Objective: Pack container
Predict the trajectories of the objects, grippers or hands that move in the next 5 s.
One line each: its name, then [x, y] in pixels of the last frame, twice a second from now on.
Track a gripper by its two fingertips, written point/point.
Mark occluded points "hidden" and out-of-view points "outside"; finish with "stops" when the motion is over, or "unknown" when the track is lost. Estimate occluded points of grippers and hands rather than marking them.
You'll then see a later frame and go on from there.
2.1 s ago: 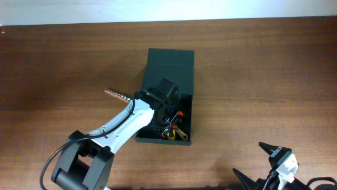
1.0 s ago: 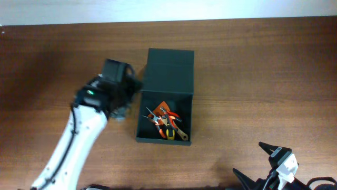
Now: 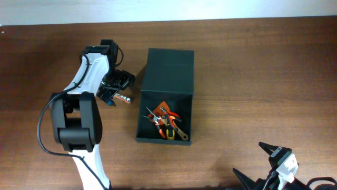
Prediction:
orange socket rail: [118, 96] [118, 96] [118, 96] [120, 91] [126, 81] [157, 101] [162, 128] [161, 132] [159, 134] stops
robot's left gripper: [114, 105]/[129, 88] [116, 106]/[130, 90] [123, 102]/[126, 99] [124, 101]/[126, 99] [133, 84]/[135, 82] [168, 105]/[171, 102] [170, 132]/[172, 129] [168, 136]/[170, 133] [165, 140]/[171, 128] [137, 114]/[155, 97] [103, 105]/[129, 100]

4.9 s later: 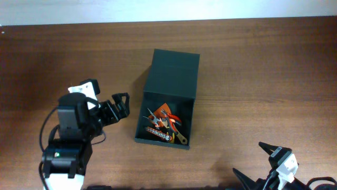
dark green box with hinged lid: [168, 99] [168, 99] [168, 99] [168, 99] [168, 99] [168, 99] [168, 99] [168, 99] [168, 98] [168, 95] [168, 92]
robot's left gripper: [106, 103]/[130, 96] [103, 109]/[130, 108] [104, 112]/[131, 111] [111, 111]/[137, 111] [114, 88]/[135, 85] [129, 86]/[129, 86] [131, 85]/[131, 85] [141, 91]/[141, 91] [145, 87]/[145, 87] [145, 82]/[145, 82] [145, 76]/[145, 76]
robot's right gripper: [234, 169]/[258, 145] [234, 169]/[258, 145] [233, 168]/[255, 142] [230, 157]/[254, 132] [211, 97]/[244, 85] [224, 79]/[224, 79] [216, 90]/[216, 90] [205, 90]/[205, 90] [194, 91]/[194, 91] [192, 81]/[192, 81] [191, 80]/[191, 80]

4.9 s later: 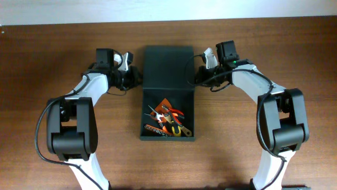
dark green box with hinged lid: [168, 93] [168, 85] [165, 77] [165, 88] [167, 104] [168, 113] stops
robot's left gripper: [145, 79]/[145, 79] [144, 71]/[144, 71] [145, 66]/[145, 66] [143, 68]/[143, 68] [143, 77]/[143, 77] [135, 81]/[142, 81] [124, 79]/[146, 86] [112, 120]/[141, 133] [110, 142]/[141, 157] [109, 141]/[140, 157] [85, 123]/[121, 135]
robot's right gripper: [191, 80]/[191, 80] [190, 76]/[190, 76] [190, 68]/[190, 68] [195, 69]/[195, 69] [201, 83]/[201, 83] [209, 92]/[216, 89] [206, 106]/[228, 94] [236, 154]/[262, 130] [240, 167]/[268, 143] stops

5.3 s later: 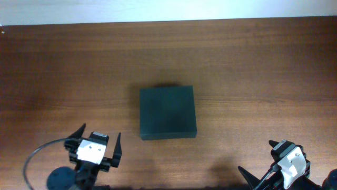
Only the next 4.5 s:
robot's left gripper: [90, 124]/[122, 134] [94, 131]/[122, 135] [90, 136]/[117, 134] stops
robot's right gripper: [240, 166]/[268, 142] [240, 166]/[268, 142] [240, 166]/[268, 142] [240, 166]/[268, 142] [240, 166]/[268, 142] [232, 139]/[260, 122] [227, 138]/[252, 127] [226, 141]/[250, 130] stops

